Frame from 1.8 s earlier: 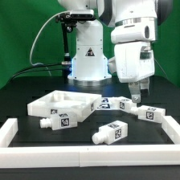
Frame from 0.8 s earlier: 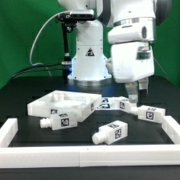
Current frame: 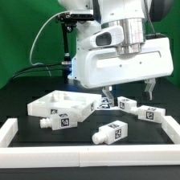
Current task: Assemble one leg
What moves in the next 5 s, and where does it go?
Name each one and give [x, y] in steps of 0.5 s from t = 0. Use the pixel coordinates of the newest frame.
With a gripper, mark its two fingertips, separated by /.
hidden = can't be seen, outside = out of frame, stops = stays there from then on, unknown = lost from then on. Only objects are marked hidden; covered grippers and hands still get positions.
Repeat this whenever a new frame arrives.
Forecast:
white table leg with tags: [111, 132] [111, 132] [114, 134] [112, 130] [101, 119] [95, 114] [74, 105] [56, 95] [69, 93] [72, 92] [56, 89]
gripper: [117, 106]/[145, 101] [104, 117]/[135, 115] [109, 128]/[135, 129] [117, 130]/[129, 130] [109, 119]/[120, 119] [93, 109]/[105, 108] [75, 100]/[86, 99] [50, 91]/[61, 90] [63, 89]/[74, 88] [71, 89]/[82, 88] [42, 83]/[52, 82]

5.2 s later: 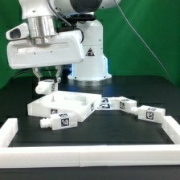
white table leg with tags: [47, 87] [33, 85] [29, 89] [24, 99] [24, 102] stops
white square tabletop: [66, 105] [66, 105] [66, 105] [66, 105] [66, 105] [66, 105] [66, 105] [66, 105] [67, 104] [70, 101] [73, 96]
gripper: [44, 83]/[54, 82] [33, 81]/[43, 80] [27, 85]/[36, 84] [22, 96]/[31, 96] [22, 98]/[30, 98] [21, 85]/[41, 84] [35, 91]/[55, 90] [38, 99]/[57, 99] [39, 101]/[58, 101] [47, 101]/[49, 101] [48, 91]/[50, 90]

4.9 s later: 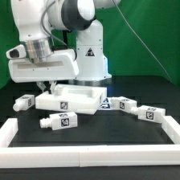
white square tabletop: [72, 99] [76, 87] [96, 98] [104, 103] [113, 107] [128, 124] [136, 133] [138, 134] stops
gripper: [47, 95]/[49, 95] [51, 84]/[53, 84] [68, 93]/[70, 93] [70, 94]/[72, 94] [80, 104]/[82, 104] [88, 119]/[90, 119] [95, 131]/[98, 130] [97, 132]/[99, 132] [98, 133]/[100, 133] [94, 130]/[105, 129] [111, 103]/[138, 99]

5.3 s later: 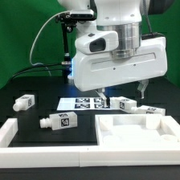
white table leg with tags: [124, 104] [124, 104] [124, 104] [124, 104] [124, 104] [124, 104] [124, 104] [124, 104] [124, 103] [123, 102] [123, 94]
gripper: [110, 104]/[137, 99] [128, 96]/[150, 90] [130, 93]/[151, 88] [128, 91]/[148, 87] [126, 95]/[145, 91] [122, 98]/[140, 95] [121, 98]/[139, 94] [123, 100]/[142, 97] [119, 105]/[138, 102] [124, 105]/[132, 103] [122, 89]/[131, 88]

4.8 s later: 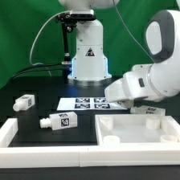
white table leg with tags: [123, 102] [123, 82] [128, 87] [134, 70] [137, 72] [144, 75] [148, 86] [162, 90] [168, 99] [171, 112] [170, 118]
gripper: [123, 101]/[131, 100] [122, 80]/[132, 80] [126, 82]/[136, 81] [128, 63]/[140, 61] [130, 63]/[143, 62] [129, 62]/[143, 62] [143, 75]/[158, 74] [158, 77]/[173, 76] [164, 89]/[178, 87] [164, 99]/[178, 98] [162, 106]/[176, 104]

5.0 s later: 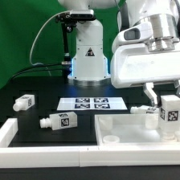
white table leg with tags: [170, 118] [168, 122] stops
gripper: [162, 106]/[176, 104] [161, 110]/[175, 108] [159, 110]/[178, 108] [155, 112]/outside [153, 113]/outside [163, 113]/[178, 111] [163, 112]/[178, 113] [170, 111]/[178, 115] [160, 110]/outside [155, 112]/outside [159, 114]/outside

